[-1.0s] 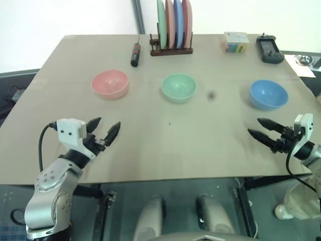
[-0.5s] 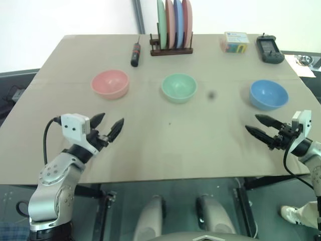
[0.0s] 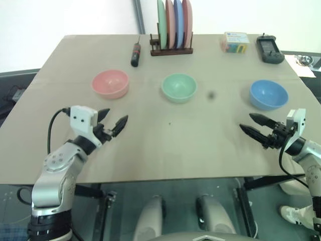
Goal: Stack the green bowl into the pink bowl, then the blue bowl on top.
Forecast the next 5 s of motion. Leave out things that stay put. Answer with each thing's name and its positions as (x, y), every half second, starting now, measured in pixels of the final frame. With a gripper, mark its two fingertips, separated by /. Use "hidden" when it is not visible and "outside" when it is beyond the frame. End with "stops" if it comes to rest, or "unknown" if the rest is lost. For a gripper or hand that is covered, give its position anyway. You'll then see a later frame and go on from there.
pink bowl: (110, 84) (110, 84) (110, 84) (120, 86) (160, 116) (171, 123) stops
green bowl: (180, 88) (180, 88) (180, 88) (180, 88) (188, 87) (189, 86) (188, 86) (188, 86) (191, 83) (193, 85) (185, 100)
left gripper: (110, 108)/(128, 115) (113, 97)/(129, 99) (119, 92)/(134, 98) (131, 93)/(138, 96) (164, 127)/(168, 133) (178, 120)/(182, 137) (163, 105)/(172, 126) (118, 114)/(135, 126) (91, 121)/(113, 129) (89, 118)/(111, 128) (100, 113)/(119, 125)
right gripper: (249, 113)/(239, 125) (226, 100)/(217, 116) (227, 100)/(218, 116) (231, 99)/(221, 116) (233, 99)/(223, 116) (232, 101)/(223, 118) (226, 94)/(218, 112) (203, 89)/(200, 106) (195, 89)/(192, 100) (190, 89)/(190, 99) (184, 92)/(184, 109)

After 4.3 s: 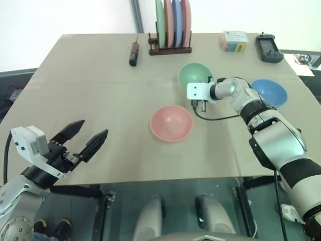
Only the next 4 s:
green bowl: (196, 79) (188, 94) (181, 109) (175, 120) (173, 121) stops
blue bowl: (269, 94) (269, 94) (269, 94) (269, 94) (268, 94) (267, 93) (255, 85) (218, 88) (169, 102)
left gripper: (85, 120)/(108, 129) (95, 115)/(116, 126) (106, 111)/(124, 123) (120, 104)/(136, 118) (153, 94)/(164, 114) (169, 91)/(178, 114) (165, 93)/(174, 115) (147, 98)/(158, 119) (123, 103)/(136, 122)
right gripper: (193, 88)/(192, 94) (186, 91)/(186, 105) (179, 93)/(181, 116) (190, 87)/(187, 113) (246, 81)/(234, 98) (261, 95)/(251, 105) (249, 92)/(239, 98) (214, 96)/(206, 103) (169, 109)/(165, 123)

